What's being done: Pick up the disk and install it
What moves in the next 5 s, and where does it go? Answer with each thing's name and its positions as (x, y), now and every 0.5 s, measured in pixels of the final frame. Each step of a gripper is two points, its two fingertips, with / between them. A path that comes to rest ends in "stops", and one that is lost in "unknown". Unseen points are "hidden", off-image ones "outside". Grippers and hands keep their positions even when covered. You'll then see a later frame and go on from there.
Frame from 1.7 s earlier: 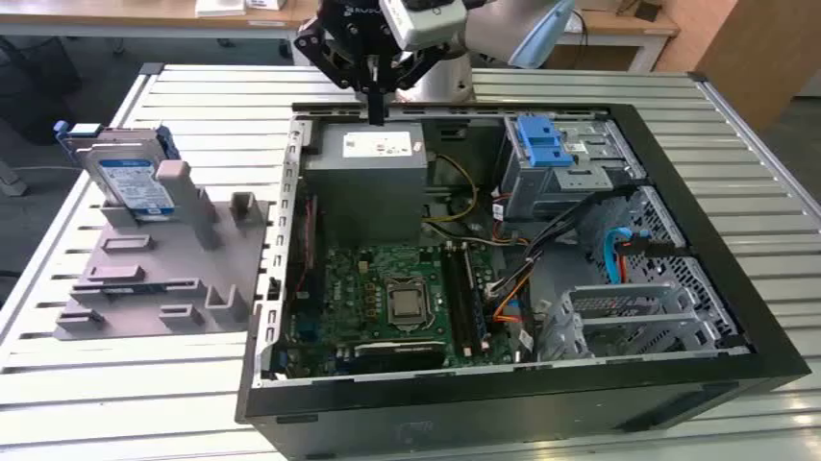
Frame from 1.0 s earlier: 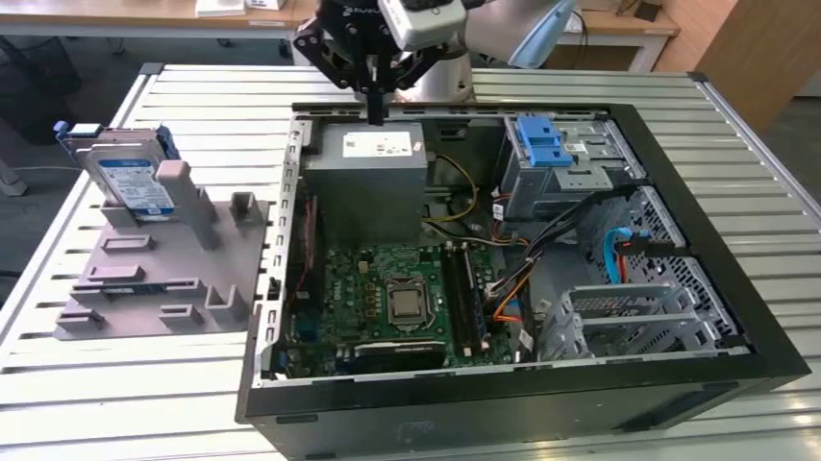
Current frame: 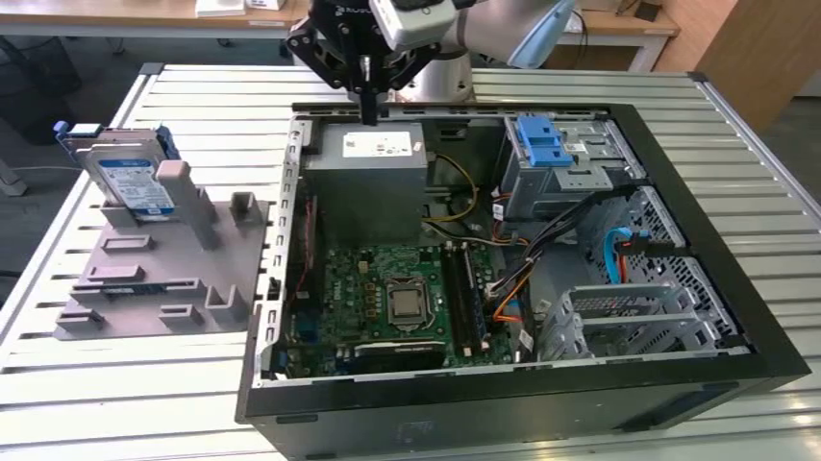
black robot gripper: (369, 124)/(371, 122) (366, 125)/(367, 123) (363, 125)/(364, 123) (361, 125)/(362, 123) (358, 125)/(359, 123) (355, 126)/(356, 123) (351, 126)/(352, 124) (347, 127)/(348, 124) (344, 127)/(345, 124) (341, 127)/(342, 124) (337, 127)/(338, 124)

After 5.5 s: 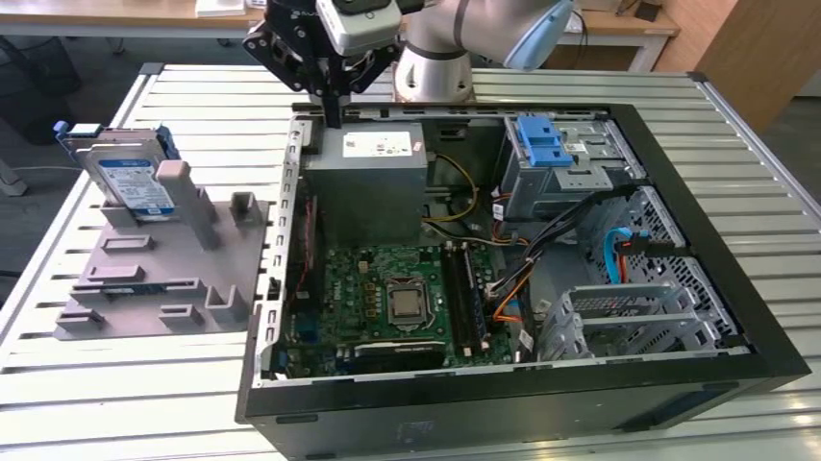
black robot gripper: (333, 127)/(335, 124) (330, 128)/(332, 125) (327, 128)/(329, 125) (324, 128)/(326, 125) (321, 128)/(323, 125) (318, 128)/(319, 126) (314, 129)/(315, 126) (310, 129)/(312, 127) (307, 129)/(308, 127) stops

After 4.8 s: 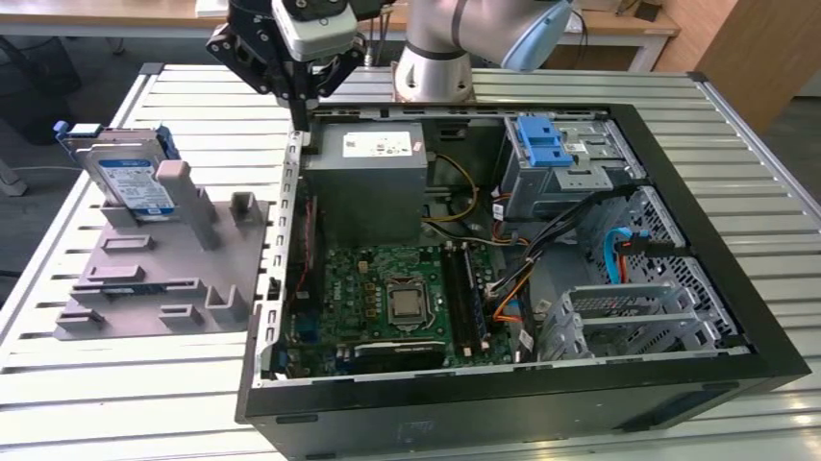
black robot gripper: (301, 131)/(303, 128) (298, 131)/(299, 128) (294, 131)/(296, 128) (291, 132)/(292, 129) (288, 132)/(289, 129) (285, 132)/(287, 129) (282, 132)/(284, 129) (280, 132)/(281, 129) (277, 132)/(278, 129) stops

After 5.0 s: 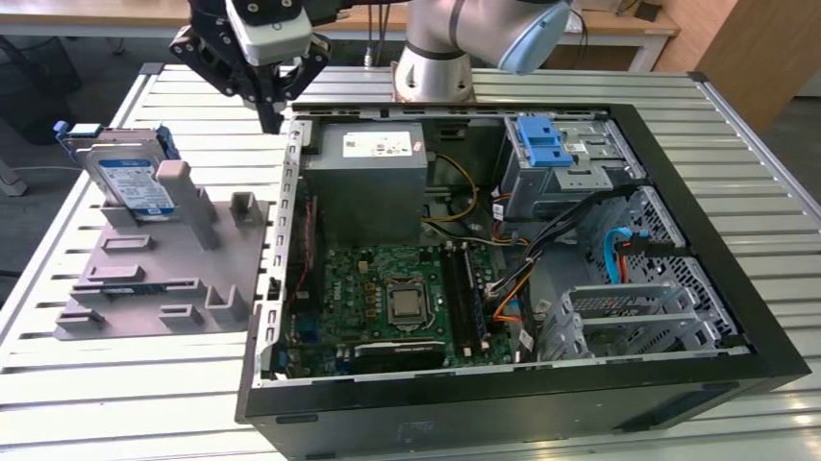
black robot gripper: (271, 133)/(272, 131) (268, 133)/(269, 131) (265, 134)/(267, 131) (263, 134)/(264, 132) (261, 134)/(263, 132) (260, 134)/(261, 132) (258, 134)/(259, 132) (256, 135)/(258, 132) (254, 135)/(256, 133) (252, 136)/(253, 133) (247, 136)/(249, 133)

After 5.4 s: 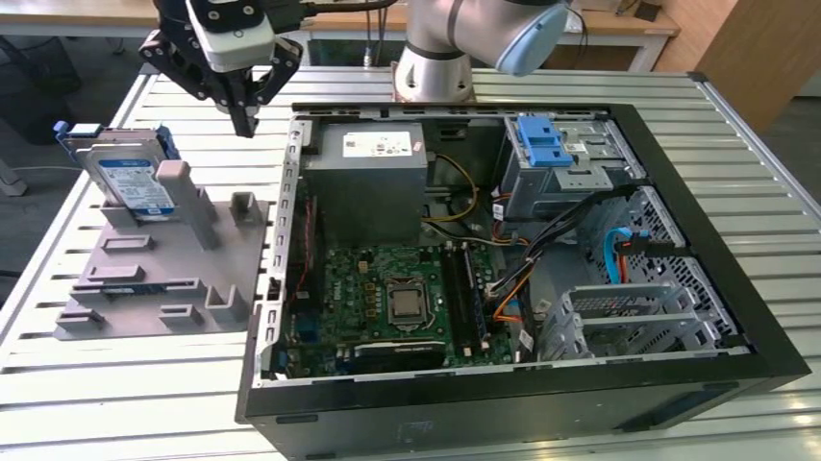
black robot gripper: (244, 136)/(245, 133) (240, 137)/(242, 134) (236, 137)/(237, 134) (232, 138)/(233, 135) (230, 138)/(231, 136) (226, 138)/(227, 136) (223, 139)/(224, 136) (219, 140)/(221, 137) (216, 140)/(217, 137) (213, 140)/(214, 137) (209, 140)/(210, 137)

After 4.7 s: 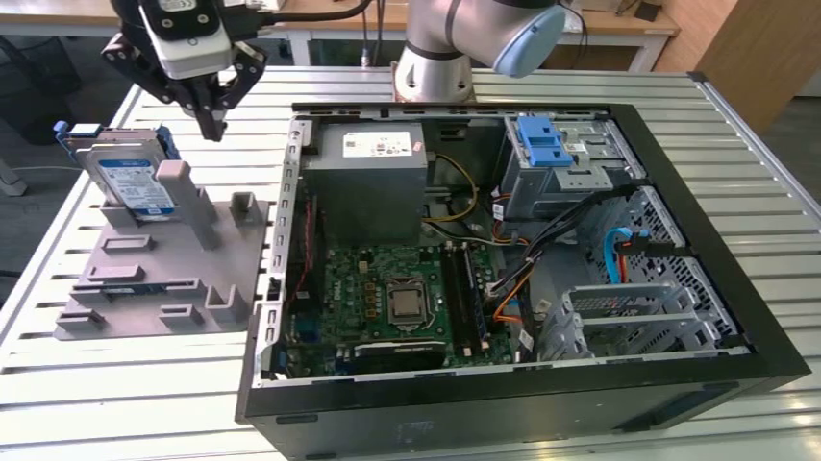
black robot gripper: (212, 140)/(213, 137) (207, 140)/(209, 137) (203, 140)/(204, 137) (197, 139)/(198, 136) (188, 137)/(190, 134) (180, 135)/(181, 132) (164, 131)/(165, 129) (144, 128)/(145, 125) (123, 122)/(124, 120) (102, 117)/(103, 115) (84, 113)/(85, 111)

